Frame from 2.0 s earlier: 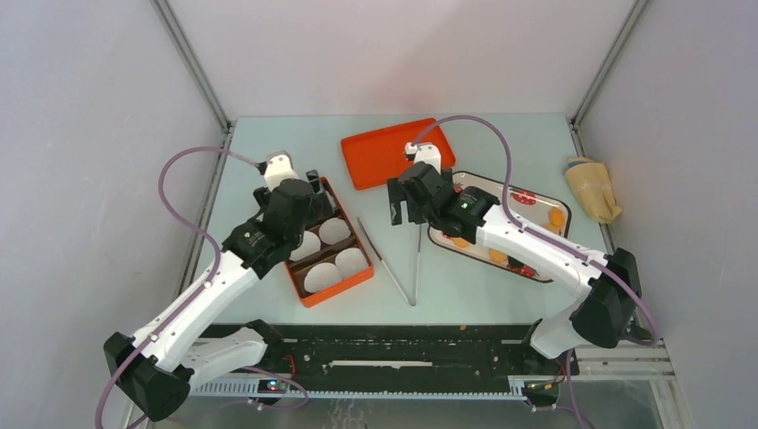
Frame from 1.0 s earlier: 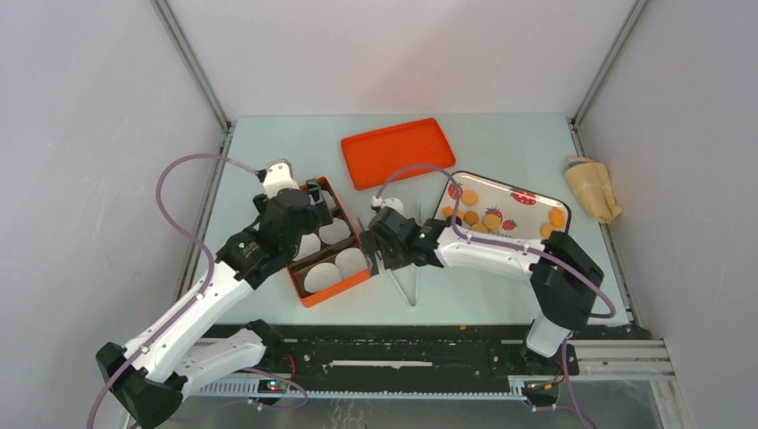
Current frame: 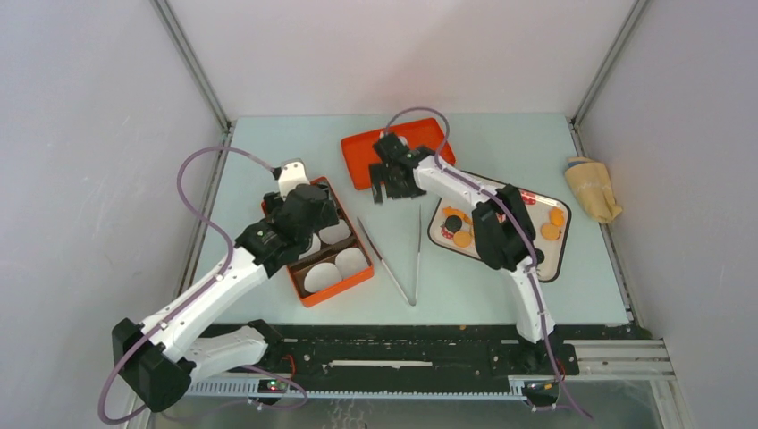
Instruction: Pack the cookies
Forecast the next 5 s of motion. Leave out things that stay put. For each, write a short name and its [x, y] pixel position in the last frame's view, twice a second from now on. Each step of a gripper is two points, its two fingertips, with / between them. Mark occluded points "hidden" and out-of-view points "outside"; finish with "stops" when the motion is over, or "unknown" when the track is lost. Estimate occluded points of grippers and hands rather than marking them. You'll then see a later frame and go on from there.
metal tongs: [400, 258] [400, 258] [400, 258] [395, 245] [393, 243] [409, 243] [415, 237] [412, 239] [405, 236] [405, 229] [409, 220]
robot's left gripper: [294, 214]/[328, 206] [297, 215]/[331, 208] [289, 218]/[323, 209] [290, 219]/[324, 209] [292, 220]/[326, 210] [298, 220]/[331, 212] [320, 191]/[354, 185] [360, 180]/[391, 177] [377, 179]/[406, 176] [381, 205]/[409, 202] [385, 208]/[413, 206]
robot's right gripper: [377, 203]/[408, 198] [388, 272]/[420, 260] [387, 283]/[419, 274] [382, 263]/[414, 259] [390, 259]/[398, 258] [409, 262]/[418, 260] [415, 241]/[425, 239] [409, 249]/[419, 245] [400, 251]/[410, 248] [399, 239]/[409, 236] [403, 233]/[413, 230]

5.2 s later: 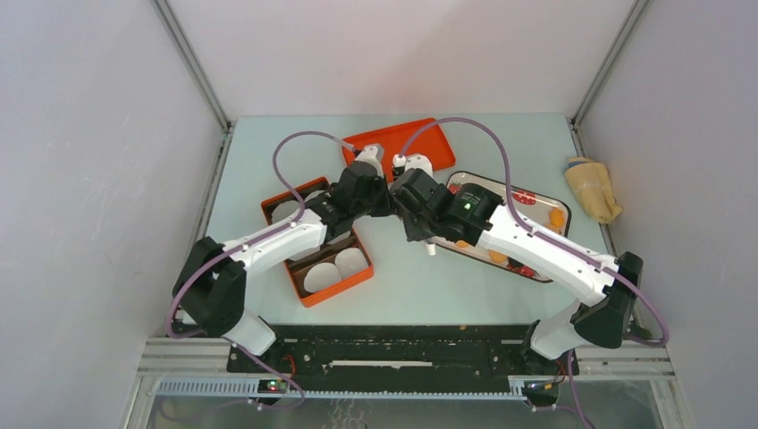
metal tongs: [410, 217] [428, 215] [455, 213] [466, 211] [471, 212] [475, 213] [473, 212] [431, 203] [381, 203] [362, 207] [358, 208]
orange box with paper cups: [317, 241] [317, 241] [317, 241] [319, 240] [330, 236] [339, 232] stops
round orange cookie: hidden hidden hidden hidden hidden hidden hidden [419, 178] [366, 183] [349, 192] hidden
robot's left gripper: [387, 203]/[415, 201] [332, 158]/[364, 148] [279, 219]/[311, 203] [245, 260]/[269, 239] [255, 260]/[277, 241] [267, 244]/[290, 224] [273, 233]/[297, 213] [264, 221]/[289, 199] [263, 214]/[291, 193] stops
robot's right gripper: [406, 228]/[415, 225] [424, 224]/[434, 221] [447, 223]/[467, 221] [455, 216]/[474, 216] [473, 222]/[491, 225] [465, 220]/[483, 223] [466, 219]/[478, 221] [436, 204]/[448, 204] [373, 216]/[384, 212] [355, 209]/[366, 205] [354, 215]/[369, 209]

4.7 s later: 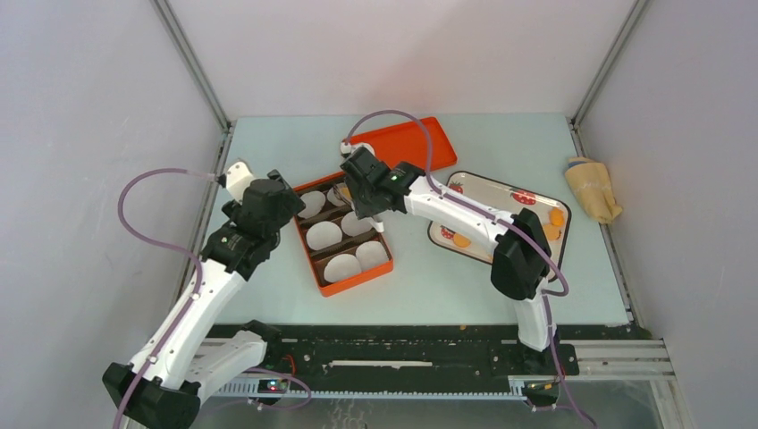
metal tongs: [359, 209] [358, 207] [386, 212] [448, 231] [465, 251] [461, 247] [458, 244] [433, 226] [373, 208] [334, 208] [326, 208]
round black cookie: hidden hidden hidden hidden [452, 223] hidden hidden hidden [357, 188] [316, 197] [311, 205]
robot's left gripper: [263, 215]/[292, 194] [265, 214]/[294, 194] [271, 211]/[300, 192] [288, 211]/[319, 194] [294, 209]/[324, 193] [294, 208]/[324, 192] [295, 208]/[325, 192] [294, 208]/[324, 192] [259, 205]/[282, 180] stops
robot's right gripper: [357, 214]/[367, 210] [354, 214]/[369, 208] [385, 219]/[401, 213] [440, 242]/[456, 239] [460, 264]/[477, 264] [452, 257]/[469, 257] [447, 252]/[462, 252] [433, 238]/[448, 237] [365, 215]/[379, 211] [328, 213]/[340, 208] [327, 219]/[341, 212]

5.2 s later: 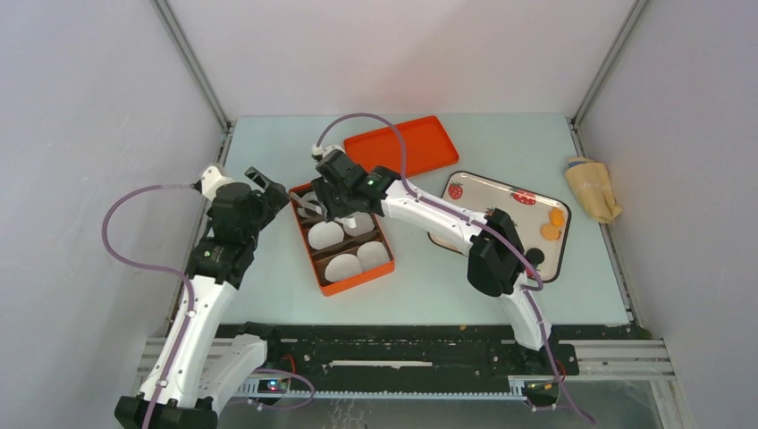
metal tongs: [324, 207] [381, 216] [442, 226] [475, 243] [484, 256] [484, 258] [475, 247] [440, 224] [386, 229] [377, 236] [379, 233]
round orange cookie: hidden hidden hidden hidden hidden hidden hidden [426, 197] [365, 209] [360, 219] [360, 224]
robot's left gripper: [255, 210]/[280, 186] [257, 206]/[281, 182] [268, 207]/[293, 185] [278, 207]/[304, 187] [280, 207]/[306, 187] [281, 205]/[306, 185] [282, 205]/[307, 186] [269, 211]/[294, 189] [263, 211]/[286, 187] stops
robot's right gripper: [322, 217]/[340, 210] [355, 204]/[371, 198] [438, 225]/[458, 222] [471, 251]/[492, 252] [473, 264]/[492, 267] [475, 263]/[490, 266] [471, 257]/[485, 259] [436, 227]/[450, 227] [376, 235]/[389, 230] [372, 243]/[386, 238] [371, 238]/[387, 232]

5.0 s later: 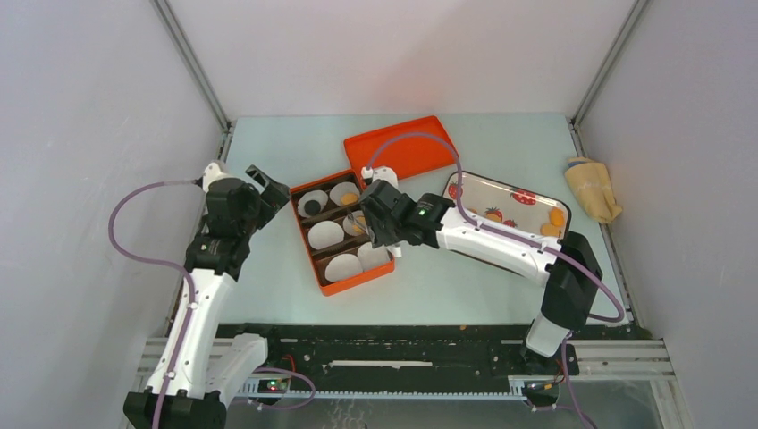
metal tongs: [375, 235] [440, 214] [461, 229] [461, 245] [461, 261] [441, 242] [391, 238] [346, 239] [344, 243] [351, 234] [420, 236]
round orange cookie: hidden [450, 236] hidden hidden hidden [424, 213] [374, 218] [326, 224] [326, 233] stops
robot's left gripper: [261, 210]/[284, 187] [266, 206]/[290, 184] [278, 207]/[303, 186] [278, 206]/[302, 186] [277, 206]/[302, 185] [274, 208]/[299, 187] [258, 213]/[280, 188] [253, 213]/[274, 187] [252, 213]/[273, 187] [252, 212]/[274, 187] [266, 211]/[288, 188]
robot's right gripper: [370, 239]/[387, 234] [424, 208]/[443, 206] [450, 258]/[468, 257] [452, 268]/[471, 268] [450, 269]/[466, 269] [439, 251]/[454, 251] [368, 240]/[382, 235] [341, 246]/[354, 239] [339, 250]/[354, 242] [344, 242]/[360, 234] [443, 224]/[462, 223]

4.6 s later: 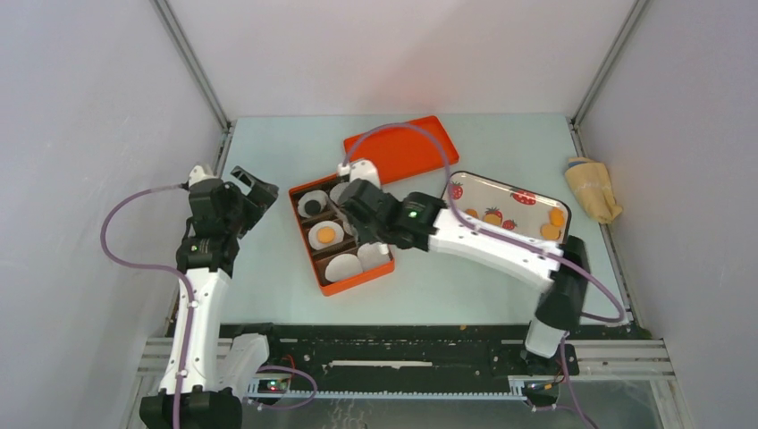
metal tongs: [359, 229] [435, 238] [489, 245] [495, 244] [486, 238] [472, 229] [428, 240] [395, 260] [394, 265] [430, 263] [477, 260]
round orange cookie: [491, 222] hidden hidden hidden hidden [458, 206] [409, 218] [373, 242] [375, 252] stops
robot's left gripper: [253, 212]/[274, 187] [272, 211]/[295, 189] stops
robot's right gripper: [354, 232]/[371, 224] [461, 236]/[479, 236] [484, 255]/[503, 259] [488, 251]/[507, 256] [487, 241]/[500, 246] [473, 233]/[487, 236] [405, 249]/[419, 246] [387, 265]/[401, 261] [389, 271]/[406, 265] [394, 261]/[412, 256] [456, 251]/[475, 251]

